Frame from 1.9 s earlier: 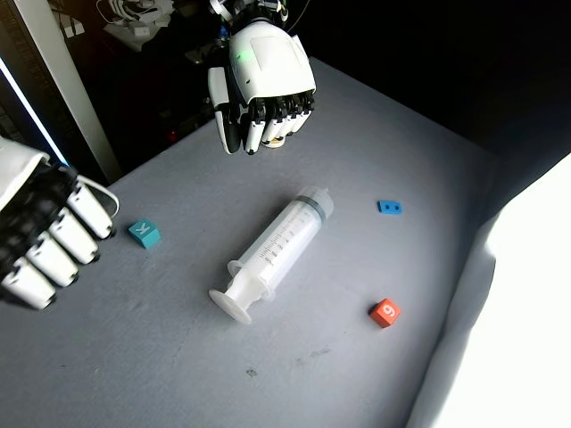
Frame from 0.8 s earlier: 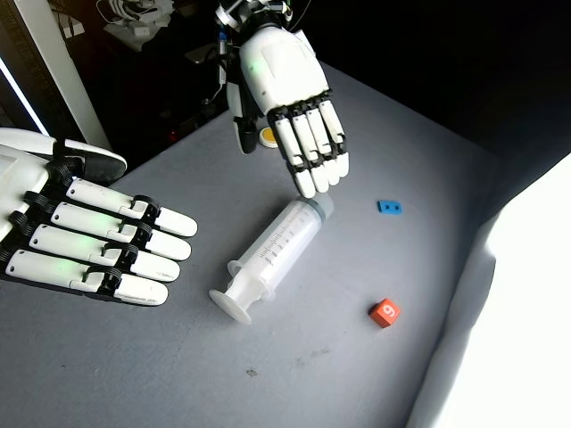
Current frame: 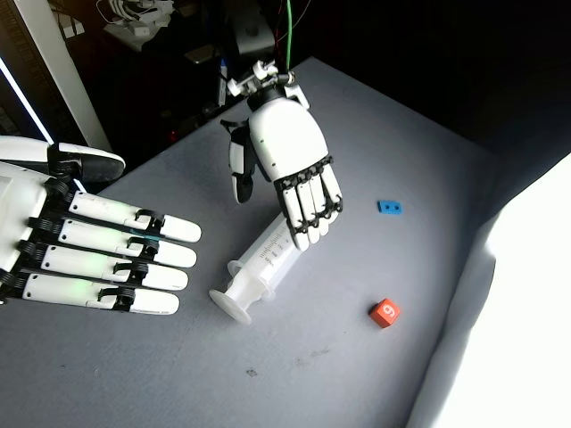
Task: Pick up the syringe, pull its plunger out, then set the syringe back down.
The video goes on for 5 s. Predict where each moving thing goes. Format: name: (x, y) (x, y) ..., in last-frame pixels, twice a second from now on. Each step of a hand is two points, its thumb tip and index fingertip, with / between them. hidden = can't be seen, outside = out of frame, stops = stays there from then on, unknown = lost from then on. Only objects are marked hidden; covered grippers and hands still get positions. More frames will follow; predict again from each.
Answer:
large clear plastic syringe: (275, 252) (275, 252) (273, 250) (264, 243) (259, 238) (247, 230) (250, 219) (254, 211) (255, 210) (247, 212) (229, 218)
left white robot hand: (124, 166)/(201, 234) (124, 174)/(194, 258) (123, 179)/(189, 268) (125, 180)/(190, 268) (125, 177)/(190, 269) (145, 160)/(220, 235) (169, 204)/(250, 248) (191, 234)/(280, 256) (203, 243)/(291, 256) (198, 244)/(269, 257) (175, 238)/(240, 265)
right white robot hand: (242, 202)/(302, 250) (259, 217)/(311, 262) (264, 227)/(310, 270) (254, 228)/(295, 259) (247, 224)/(288, 254) (241, 212)/(281, 243) (248, 195)/(292, 229) (253, 184)/(300, 220) (253, 182)/(300, 220) (248, 181)/(293, 221) (238, 179)/(280, 224)

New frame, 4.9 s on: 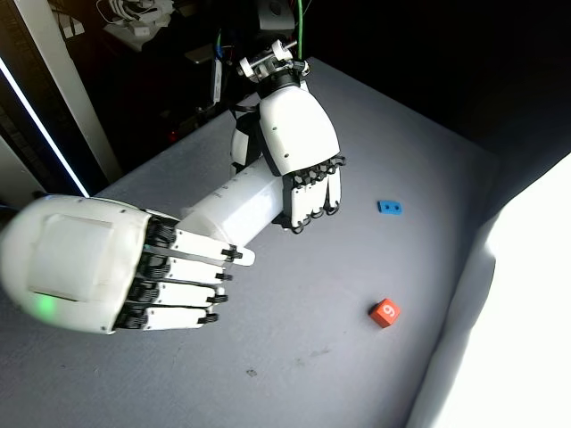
large clear plastic syringe: (234, 216) (211, 225) (187, 239) (186, 247) (185, 249) (191, 252) (213, 251) (238, 246) (248, 239) stops
left white robot hand: (184, 234)/(253, 259) (142, 253)/(188, 287) (100, 275)/(137, 315) (91, 286)/(126, 327) (87, 290)/(122, 333) (87, 298)/(132, 360) (96, 283)/(154, 412) (98, 264)/(153, 414) (100, 264)/(156, 411) stops
right white robot hand: (240, 179)/(282, 224) (232, 179)/(273, 226) (228, 178)/(269, 227) (236, 179)/(277, 225) (238, 179)/(279, 223) (242, 178)/(285, 221) (253, 178)/(298, 217) (268, 180)/(312, 214) (271, 183)/(312, 213) (264, 186)/(303, 212) (258, 190)/(302, 220)

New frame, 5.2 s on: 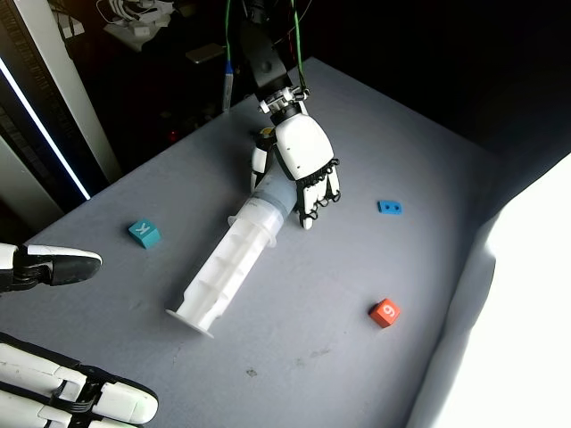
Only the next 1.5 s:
large clear plastic syringe: (248, 238) (261, 247) stops
right white robot hand: (256, 193)/(306, 227) (257, 199)/(310, 231) (253, 203)/(319, 237) (255, 191)/(333, 228)

